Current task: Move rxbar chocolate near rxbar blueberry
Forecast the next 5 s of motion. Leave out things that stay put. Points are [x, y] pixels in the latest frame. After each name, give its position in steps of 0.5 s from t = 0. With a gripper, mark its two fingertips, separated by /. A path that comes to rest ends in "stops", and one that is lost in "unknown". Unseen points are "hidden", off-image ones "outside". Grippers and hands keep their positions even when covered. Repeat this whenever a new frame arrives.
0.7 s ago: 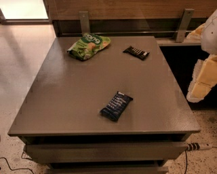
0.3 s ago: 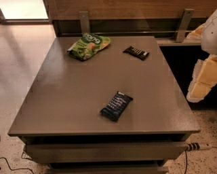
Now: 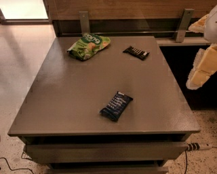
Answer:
robot gripper: [191, 86]/[190, 29] [185, 66]/[188, 20] [179, 56]/[188, 18] [171, 56]/[186, 23] [162, 62]/[179, 35] [155, 61]/[172, 35] [147, 59]/[165, 35] [139, 59]/[157, 38] [133, 61]/[149, 44] [129, 62]/[144, 47] [130, 59]/[141, 47]

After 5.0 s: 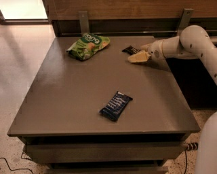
black rxbar chocolate: [135, 53] [135, 53] [134, 53] [134, 53] [142, 52] [153, 50] [163, 57] [170, 69] [161, 86] [148, 100] [143, 103]
robot gripper: [130, 59]/[141, 47] [133, 56]/[139, 48] [134, 55]/[138, 49] [134, 55]/[138, 49] [142, 55]/[146, 47] [153, 54]/[158, 45] [164, 61]/[169, 51] [171, 74]/[176, 63] [164, 91]/[168, 80] [150, 106]/[153, 94] [145, 111]/[148, 98]

